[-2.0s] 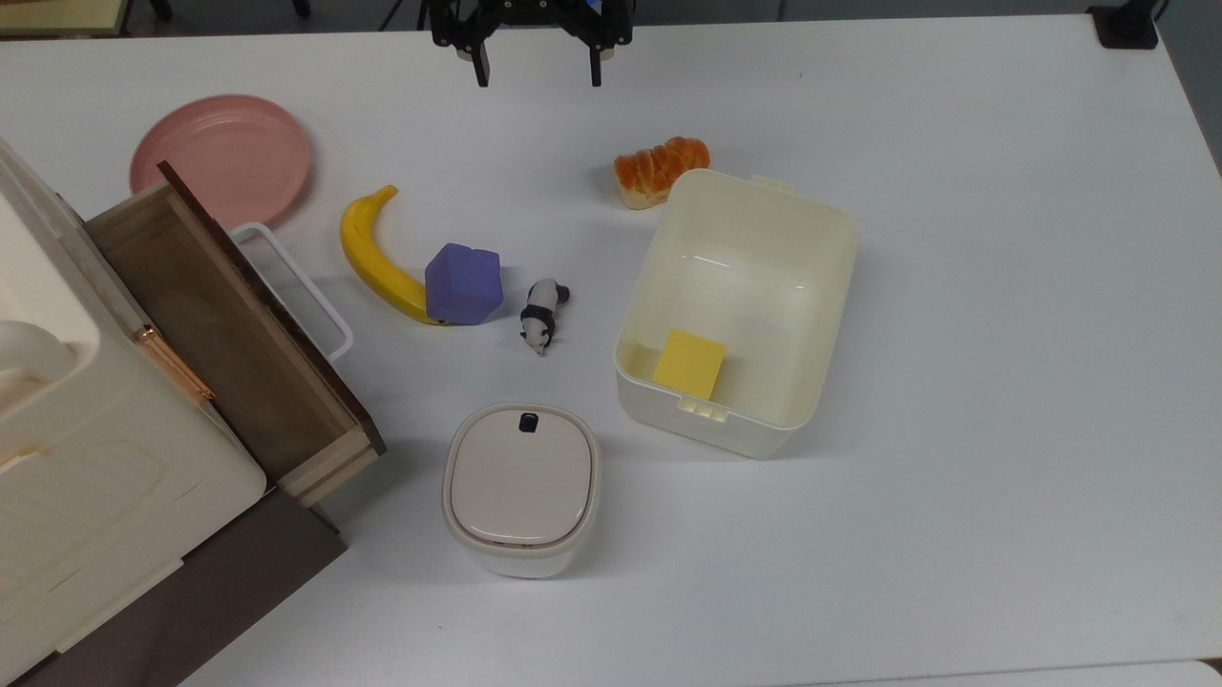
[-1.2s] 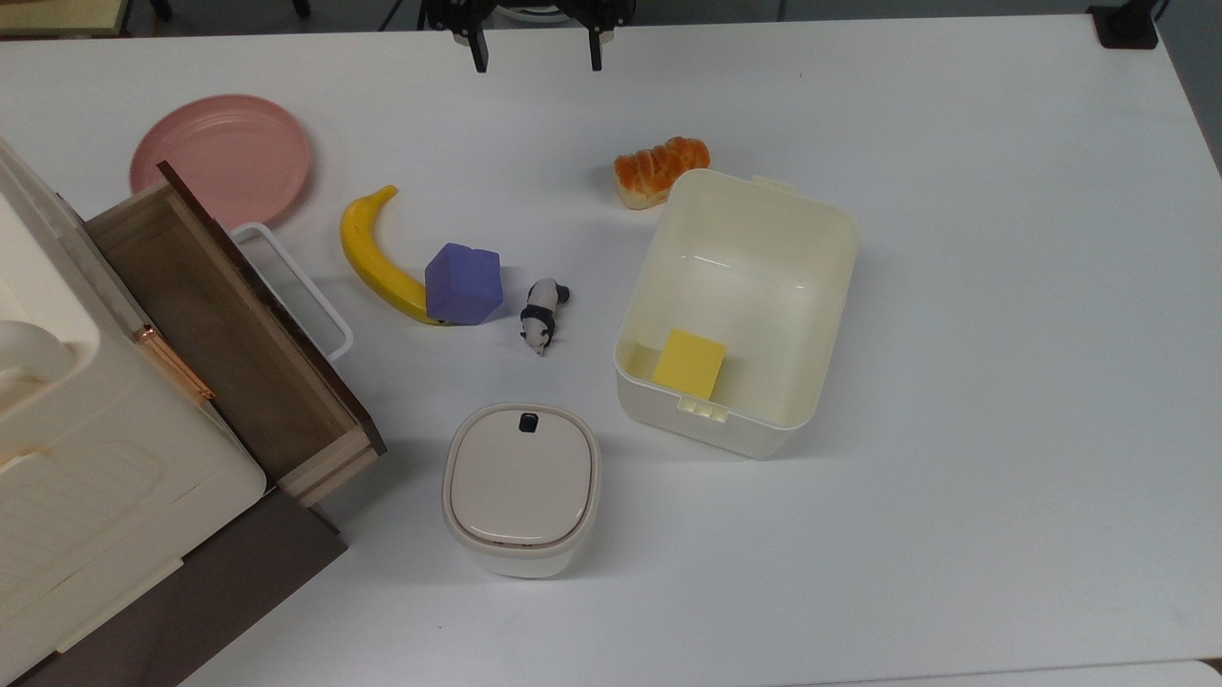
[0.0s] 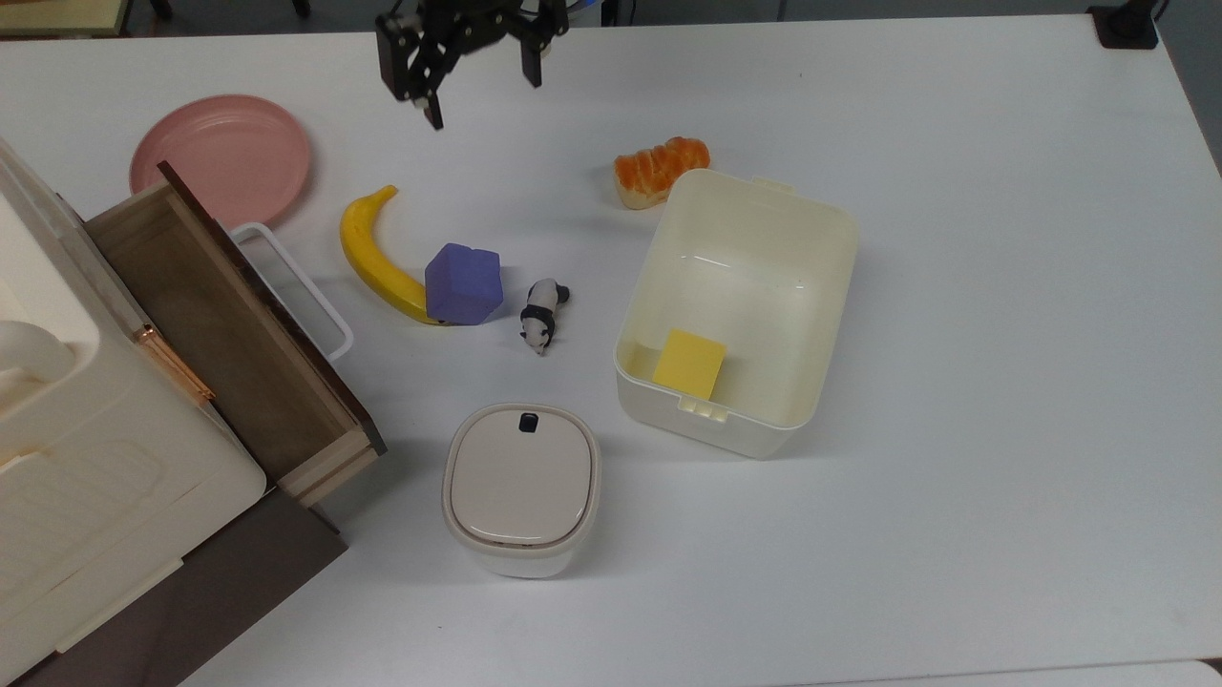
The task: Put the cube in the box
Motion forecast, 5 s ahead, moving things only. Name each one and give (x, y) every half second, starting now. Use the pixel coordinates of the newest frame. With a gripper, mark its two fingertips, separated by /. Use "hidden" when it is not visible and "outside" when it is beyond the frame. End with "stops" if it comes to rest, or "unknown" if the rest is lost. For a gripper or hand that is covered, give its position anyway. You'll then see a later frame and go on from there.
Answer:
purple cube: (464, 284) (464, 284) (464, 284) (464, 284) (464, 284) (464, 284) (464, 285) (462, 289) (461, 290) (459, 284) (477, 258)
gripper: (437, 119)/(529, 83) (405, 188)/(479, 141) (411, 227)/(449, 160) (423, 265)/(439, 194) (432, 304)/(444, 234) (436, 308)/(448, 237) (451, 320)/(460, 248) (458, 325)/(463, 260) (455, 317)/(458, 275) (448, 312)/(452, 270) (467, 267)/(483, 230)

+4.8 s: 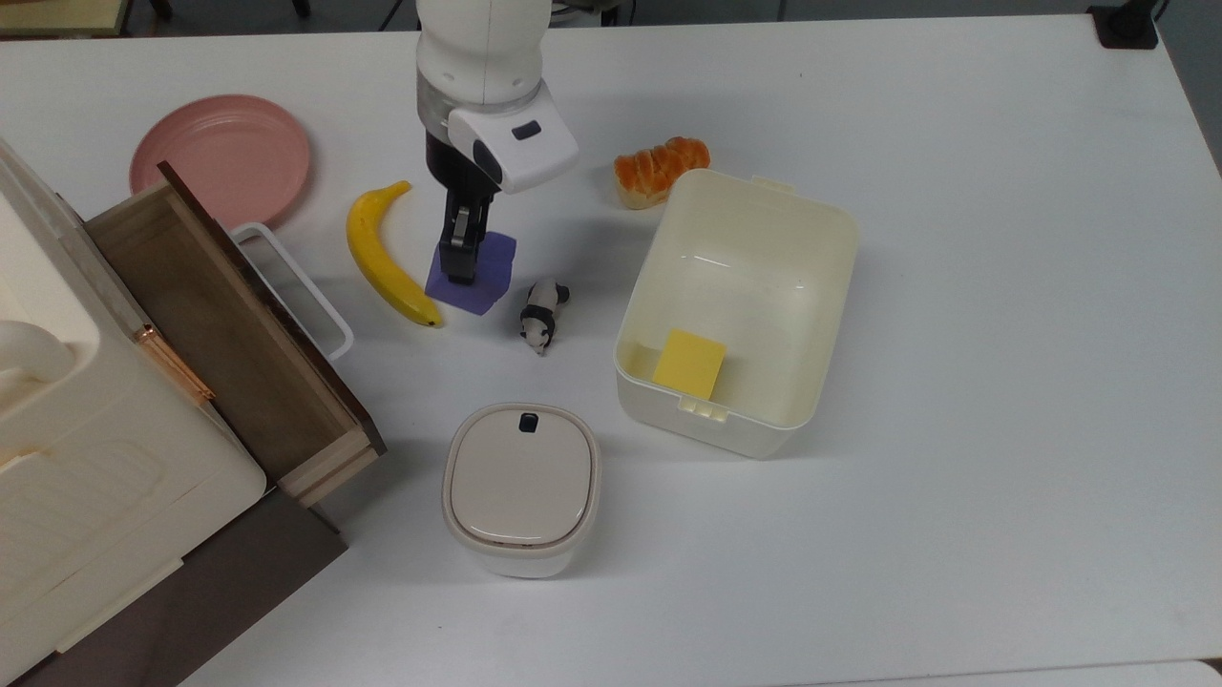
purple cube: (472, 269) (491, 234) (563, 215) (629, 208) (724, 204) (729, 297) (742, 295) stops
gripper: (459, 283)/(470, 245) (467, 242)/(498, 209) (540, 217)/(582, 191) (603, 207)/(652, 189) (696, 200)/(747, 188) (702, 200)/(798, 187) (703, 198)/(803, 184) (648, 153)/(752, 146) (533, 96)/(638, 105) (471, 47)/(574, 65) (452, 44)/(554, 60)

